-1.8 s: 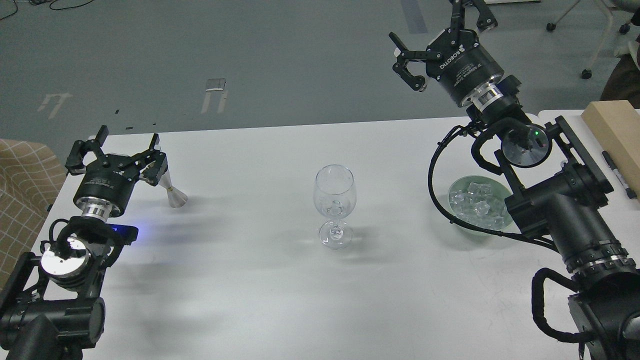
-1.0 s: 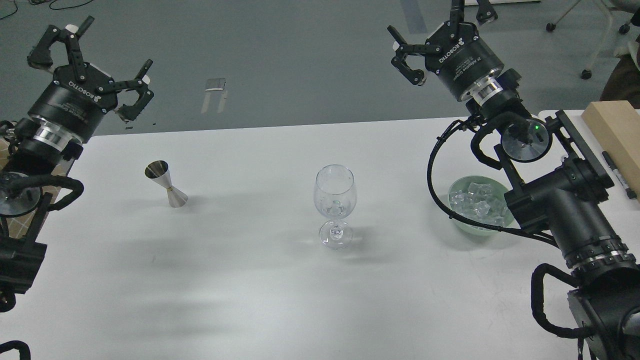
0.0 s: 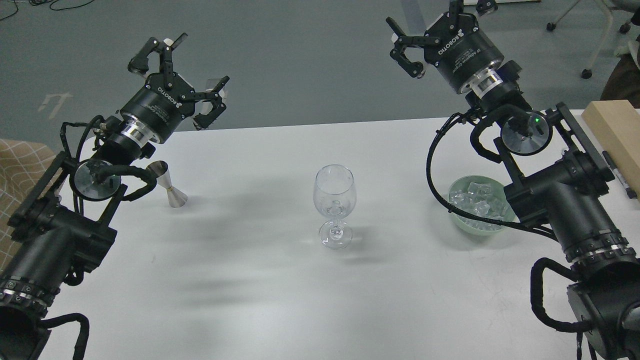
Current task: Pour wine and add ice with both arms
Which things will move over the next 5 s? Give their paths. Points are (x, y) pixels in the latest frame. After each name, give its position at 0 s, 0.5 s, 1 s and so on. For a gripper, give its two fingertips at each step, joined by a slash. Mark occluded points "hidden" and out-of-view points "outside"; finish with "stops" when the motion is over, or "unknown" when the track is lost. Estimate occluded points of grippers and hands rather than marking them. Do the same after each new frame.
robot's right gripper: outside/(390, 19) outside/(385, 23) outside/(390, 42) (427, 29)/(432, 75) (437, 59)/(456, 95) (454, 92)/(489, 104) (446, 145)/(482, 147) (459, 171)/(496, 168) (456, 189)/(490, 182) (460, 198)/(489, 192) (463, 208)/(493, 202)

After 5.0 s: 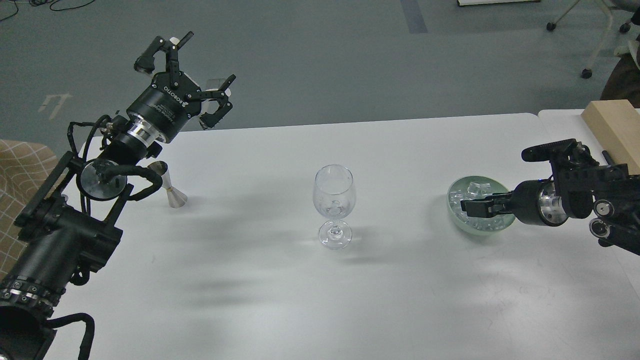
clear ice cube: (464, 209) (464, 209) (464, 206) (465, 198) (465, 190) (439, 150) (406, 116) (369, 131) (349, 142) (345, 154) (347, 167)
robot's right gripper: (463, 208)/(493, 202) (457, 210)/(484, 204) (460, 211)/(481, 206) (467, 209)/(472, 208) (460, 189)/(465, 187) (443, 144)/(447, 142) (396, 107)/(396, 107) (353, 126)/(353, 126) (336, 134)/(336, 134) (331, 144)/(331, 144) (333, 160)/(335, 158)

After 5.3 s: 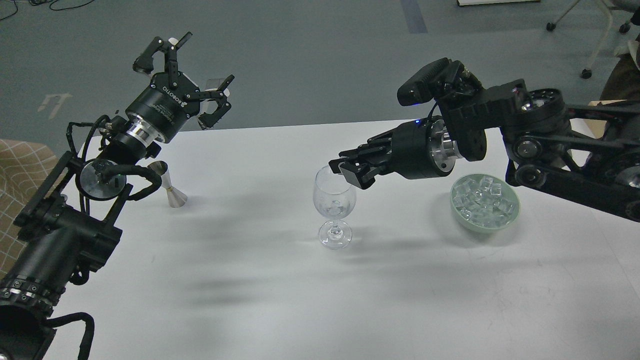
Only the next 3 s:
clear ice cube: (349, 173) (341, 194) (336, 204) stops
robot's left gripper: (190, 36)/(229, 74) (190, 37)/(229, 75) (190, 36)/(229, 74) (190, 35)/(229, 74) (190, 31)/(230, 70) (189, 22)/(229, 62) (190, 20)/(230, 61)
robot's right gripper: (336, 168)/(338, 166) (328, 176)/(350, 155) (324, 167)/(354, 141) (335, 76)/(365, 79) outside outside outside

